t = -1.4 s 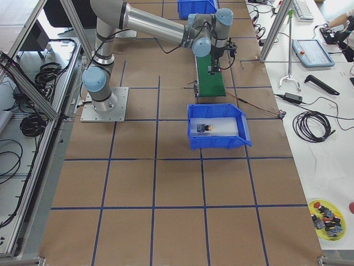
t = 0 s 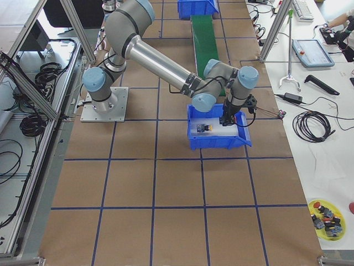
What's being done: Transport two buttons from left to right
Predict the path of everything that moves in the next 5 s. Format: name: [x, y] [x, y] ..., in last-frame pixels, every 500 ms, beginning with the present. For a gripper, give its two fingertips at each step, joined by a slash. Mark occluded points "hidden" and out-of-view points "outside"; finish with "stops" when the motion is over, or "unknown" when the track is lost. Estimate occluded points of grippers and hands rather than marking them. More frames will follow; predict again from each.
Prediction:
robot's right gripper: [223, 119]/[224, 125] [223, 121]/[224, 127] [223, 124]/[224, 130] [222, 124]/[223, 131] [223, 119]/[225, 133] [230, 111]/[233, 125] [235, 88]/[240, 102] [212, 49]/[214, 61] [189, 28]/[190, 40] [182, 27]/[182, 38] [181, 29]/[181, 41]

